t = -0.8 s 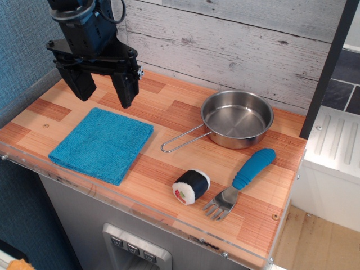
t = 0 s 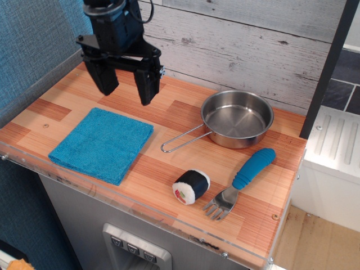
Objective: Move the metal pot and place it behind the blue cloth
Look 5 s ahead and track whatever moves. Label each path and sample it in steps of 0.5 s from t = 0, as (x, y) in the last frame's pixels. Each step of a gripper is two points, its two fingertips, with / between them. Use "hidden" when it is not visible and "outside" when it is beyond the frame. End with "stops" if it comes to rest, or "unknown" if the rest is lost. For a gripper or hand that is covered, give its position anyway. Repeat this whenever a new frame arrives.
metal pot with wire handle: (235, 120) (235, 120) (235, 120) (235, 120) (235, 120) (236, 120) (237, 124) (232, 119) (209, 105) (181, 91) (152, 78)
black robot gripper: (108, 94)/(146, 105) (131, 90)/(169, 99) (156, 97)/(192, 104) (177, 102)/(212, 110) (191, 104)/(221, 114) (198, 110)/(211, 115) (202, 114)/(209, 117) (198, 105)/(205, 108) (176, 97)/(184, 97) (150, 89)/(158, 87) (125, 81)/(132, 76)

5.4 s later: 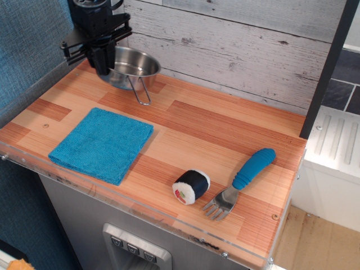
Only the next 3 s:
metal pot with wire handle: (128, 69) (125, 76) (135, 78) (141, 81) (143, 83) (141, 84) (140, 84)
black robot gripper: (104, 75)/(111, 70) (104, 86)/(111, 81) (115, 94)/(121, 89) (119, 103)/(131, 93) (117, 111)/(139, 93) (118, 97)/(145, 79) (115, 59)/(149, 41)

